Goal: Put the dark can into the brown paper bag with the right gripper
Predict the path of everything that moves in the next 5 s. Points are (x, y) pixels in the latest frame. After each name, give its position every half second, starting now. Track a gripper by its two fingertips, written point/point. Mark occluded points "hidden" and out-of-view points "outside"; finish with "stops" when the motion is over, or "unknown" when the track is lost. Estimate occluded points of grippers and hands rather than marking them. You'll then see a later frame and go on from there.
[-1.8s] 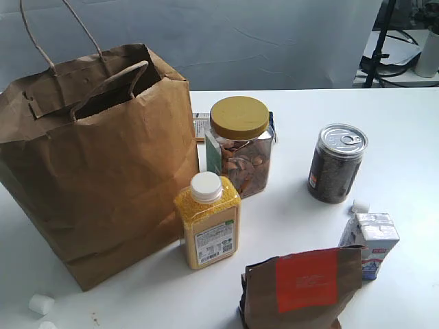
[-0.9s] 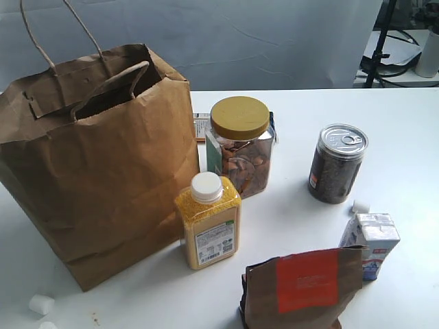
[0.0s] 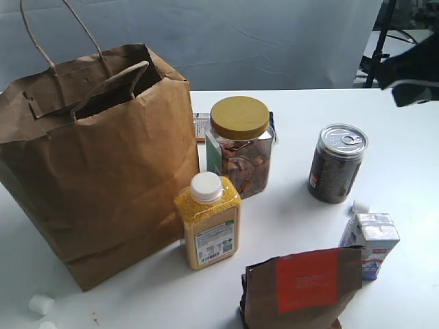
dark can with silver lid: (337, 163) (337, 163) (337, 163) (337, 163) (337, 164) (354, 141) (360, 63) (251, 4) (130, 28) (127, 78) hidden
robot's right gripper: (397, 101)/(414, 97) (323, 112)/(378, 102) (337, 129)/(401, 114) (309, 149)/(365, 141) (314, 157)/(356, 149) (329, 143)/(374, 134) (375, 45)/(434, 38) outside (96, 1)/(158, 10) (99, 66)/(152, 67) (99, 69)/(151, 69)

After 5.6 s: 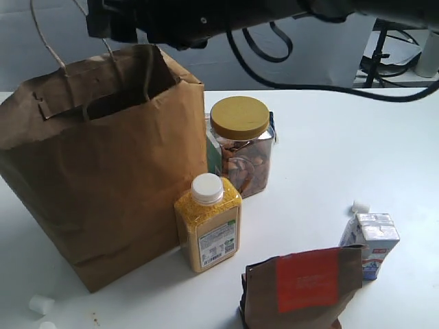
robot's right gripper: (90, 30)/(146, 37) outside (217, 11)/(217, 11) (322, 117)/(322, 117) (430, 194)/(430, 194) outside outside outside outside outside outside

